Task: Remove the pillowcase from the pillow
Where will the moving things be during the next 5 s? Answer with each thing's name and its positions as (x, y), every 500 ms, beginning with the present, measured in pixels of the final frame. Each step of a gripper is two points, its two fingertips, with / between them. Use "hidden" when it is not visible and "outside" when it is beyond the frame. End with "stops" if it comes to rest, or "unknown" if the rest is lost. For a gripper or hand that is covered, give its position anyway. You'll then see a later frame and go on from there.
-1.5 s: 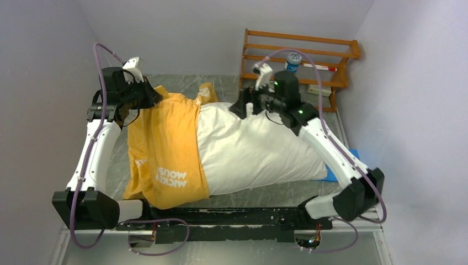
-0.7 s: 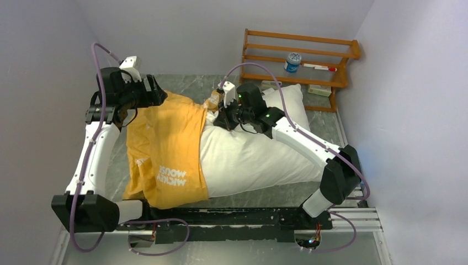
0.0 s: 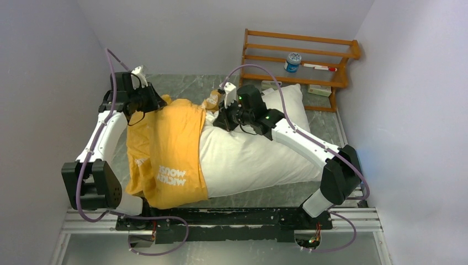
white pillow: (238, 146) (238, 146) (238, 146) (238, 146) (238, 146) (240, 144) (243, 140) (246, 137) (246, 137) (244, 136) (244, 133)
yellow printed pillowcase: (167, 151) (167, 150) (167, 149) (166, 149) (166, 149) (165, 152) (165, 157) stops
robot's left gripper: (164, 104)/(166, 104) (156, 102)/(156, 101) (148, 102)/(151, 101) (156, 105)/(168, 101) (147, 98)/(147, 98) (124, 105)/(124, 105) (127, 113)/(145, 103) (157, 127)/(175, 123) (169, 148)/(186, 147) (166, 142)/(167, 142) (149, 147)/(169, 142)
robot's right gripper: (215, 123)/(215, 123) (216, 122)/(216, 122) (217, 121)/(217, 121) (219, 121)/(220, 121) (220, 121)/(220, 121) (232, 112)/(232, 112) (240, 107)/(241, 107) (229, 113)/(242, 110) (226, 154)/(235, 151) (237, 147)/(238, 147) (236, 135)/(237, 135)

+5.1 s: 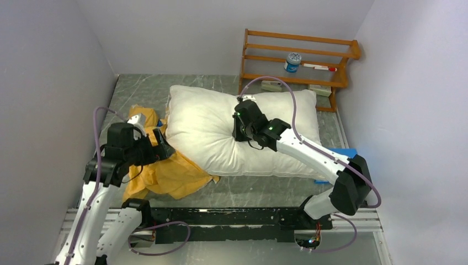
white pillow: (244, 132) (243, 132) (243, 132) (246, 128) (255, 112) (258, 111) (260, 113) (262, 113) (261, 114) (255, 125) (250, 134)
yellow printed pillowcase: (165, 160) (162, 157) (158, 155) (159, 153) (168, 153) (170, 152) (170, 152) (161, 150) (148, 146) (146, 147) (144, 148)
robot's left gripper: (156, 156)/(174, 150) (163, 159)/(163, 159) (146, 162)/(146, 161) (148, 163)/(148, 163) (146, 162)/(150, 160) (168, 153)/(183, 146) (185, 159)/(199, 155) (177, 153)/(177, 153) (107, 116)/(107, 116) (95, 124)/(98, 120) (110, 120)/(129, 105)
robot's right gripper: (233, 134)/(235, 133) (236, 130)/(237, 129) (214, 138)/(226, 129) (204, 172)/(209, 151) (222, 117)/(223, 116) (231, 114)/(232, 114) (233, 113)/(234, 113) (237, 113)/(238, 113) (236, 114)/(236, 114) (216, 147)/(222, 145) (240, 123)/(260, 120)

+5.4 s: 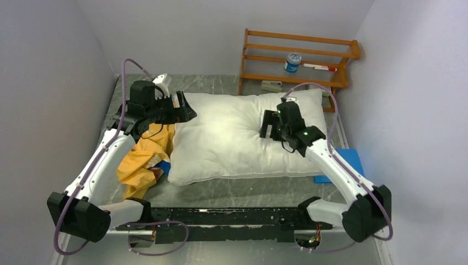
robot's left gripper: (178, 116)/(196, 114) (148, 148)/(165, 137) (120, 147)/(134, 135) (112, 145)/(119, 138) (121, 106)/(140, 93) (162, 89)/(185, 90) (147, 91)/(172, 91) (145, 96)/(170, 95) (139, 97)/(164, 95) stops
robot's right gripper: (260, 131)/(280, 134) (258, 132)/(277, 135) (259, 125)/(278, 128) (266, 117)/(288, 119) (290, 93)/(316, 100) (293, 90)/(317, 96) (291, 92)/(314, 97) (291, 98)/(314, 102) (287, 99)/(310, 103) stops

